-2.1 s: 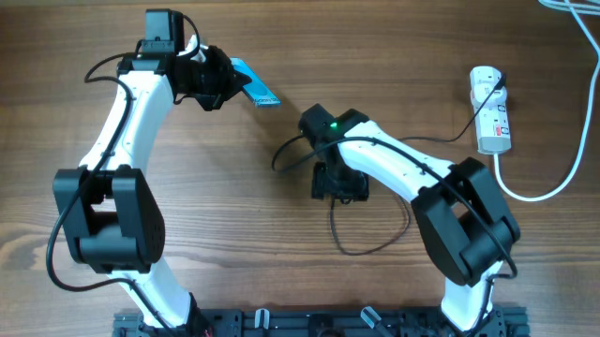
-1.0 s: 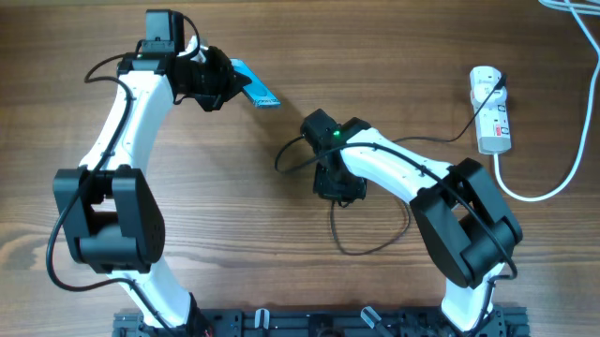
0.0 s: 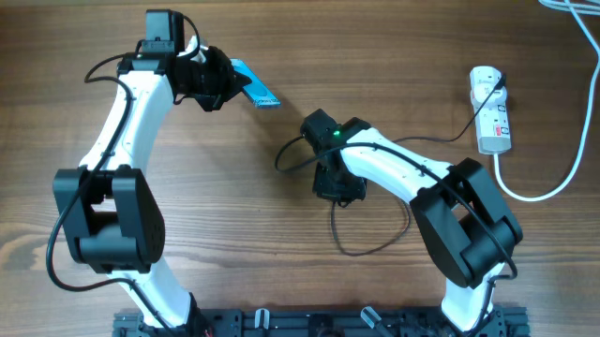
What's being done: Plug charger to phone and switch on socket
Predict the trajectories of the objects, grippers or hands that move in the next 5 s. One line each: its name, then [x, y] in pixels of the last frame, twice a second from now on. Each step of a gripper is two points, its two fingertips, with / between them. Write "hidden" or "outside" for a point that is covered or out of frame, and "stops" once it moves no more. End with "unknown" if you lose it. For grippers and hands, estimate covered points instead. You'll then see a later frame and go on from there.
blue-screen smartphone: [254, 83] [255, 73] [256, 62] [260, 45] [293, 50] [309, 57] [319, 64] [323, 66] stops
black charger cable plug: [334, 191] [334, 190] [334, 190] [328, 171] [315, 144] [312, 135] [319, 125] stops
robot's left gripper: [249, 83]/[249, 83] [249, 83]/[249, 83] [249, 82]/[249, 81] [261, 45]/[261, 45] [302, 52]/[302, 51] [309, 58]/[309, 58] [317, 64]/[317, 64] [324, 67]/[324, 67] stops
robot's right gripper: [334, 198]/[339, 198] [335, 198]/[338, 199] [336, 198]/[336, 198] [327, 178]/[328, 178] [315, 157]/[315, 157] [314, 146]/[315, 146] [319, 136]/[319, 136] [327, 133]/[327, 133] [323, 134]/[324, 134] stops

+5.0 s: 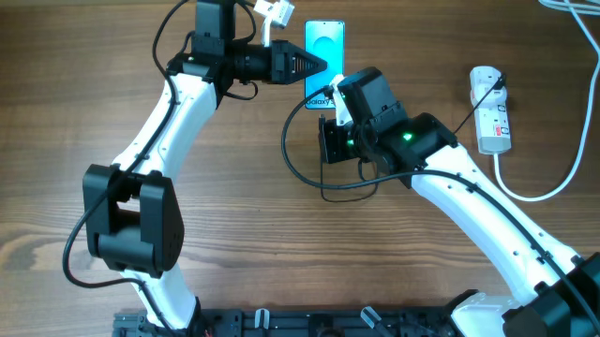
black charger cable plug: [322, 122] [323, 119] [323, 117] [323, 117] [323, 117] [323, 117] [323, 117] [323, 117] [322, 116] [320, 111] [317, 108]
robot's left gripper: [324, 65]/[324, 65] [323, 65]/[324, 64] [323, 65]/[323, 65] [323, 65]/[323, 65] [323, 65]/[324, 65] [323, 65]/[324, 65] [324, 66]/[324, 66] [324, 67]/[324, 67] [323, 67]/[324, 67] [320, 63]/[321, 63] [314, 55]/[315, 55]
robot's right gripper: [322, 136]/[323, 136] [324, 133]/[325, 133] [324, 132]/[324, 132] [324, 132]/[324, 132] [324, 132]/[324, 132] [323, 132]/[324, 132] [324, 131]/[324, 131] [324, 131]/[325, 131] [324, 129]/[324, 129] [321, 124]/[322, 123] [317, 114]/[317, 114]

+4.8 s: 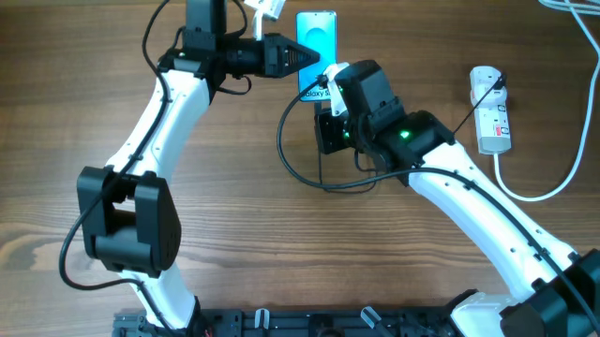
blue-screen smartphone: [317, 56] [315, 56] [316, 68] [308, 87] [317, 115] [317, 123] [317, 132] [316, 136] [315, 139] stops
black charger cable plug: [318, 108] [315, 108] [316, 118] [310, 134] [315, 157] [315, 164] [315, 171] [315, 175] stops
robot's left gripper: [317, 58]/[318, 58] [316, 58]/[316, 58] [315, 70]/[315, 70] [307, 89]/[307, 89] [317, 116]/[317, 115] [322, 134]/[322, 134] [318, 134]/[319, 134] [318, 138]/[321, 138] [312, 140]/[319, 139] [305, 143]/[322, 140] [293, 140]/[323, 133]
robot's right gripper: [319, 118]/[320, 118] [313, 107]/[321, 104] [311, 119]/[358, 106] [320, 111]/[369, 103] [322, 113]/[371, 106] [346, 107]/[395, 107] [347, 107]/[397, 108] stops

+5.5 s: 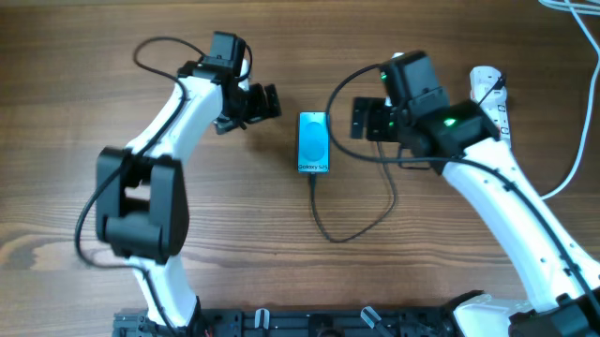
robot's left gripper: [238, 123]/[277, 111] [204, 107]/[247, 93] stops
robot's right gripper: [361, 114]/[411, 116] [530, 73]/[576, 107] [538, 105]/[576, 136] [512, 112]/[548, 139] [516, 104]/[551, 131] [509, 111]/[543, 138] [506, 107]/[539, 133] stops

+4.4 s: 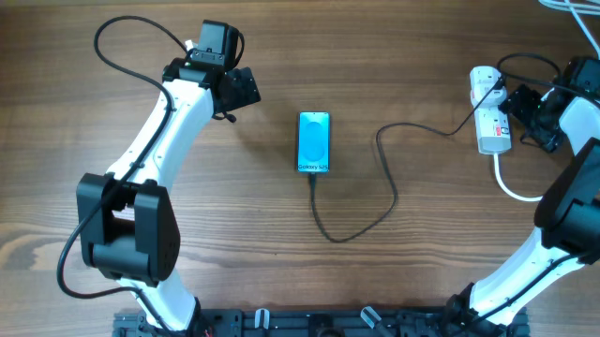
robot's right gripper: [506, 108]/[538, 135] [505, 108]/[537, 135] [501, 107]/[532, 134] [494, 121]/[525, 150] [514, 127]/[551, 161] [456, 131]/[504, 154] [423, 157]/[470, 172] [416, 149]/[464, 161] [420, 152]/[471, 148] [425, 169]/[477, 161] [432, 171]/[488, 163]

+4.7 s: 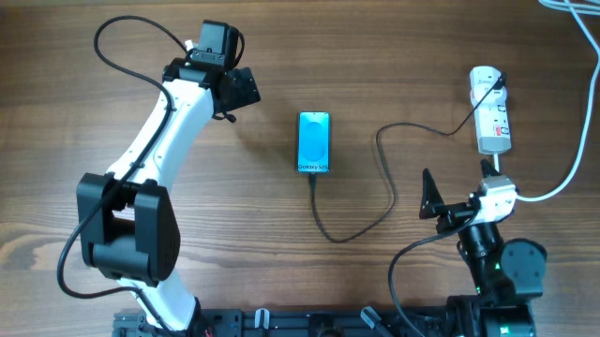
robot's left gripper: [203, 107]/[245, 93] [203, 107]/[245, 93] [203, 107]/[245, 93] [203, 107]/[245, 93] [203, 107]/[245, 93] [203, 107]/[245, 93] [203, 107]/[245, 93] [203, 107]/[245, 93] [201, 117]/[244, 104] [186, 152]/[231, 137] [173, 182]/[221, 172]

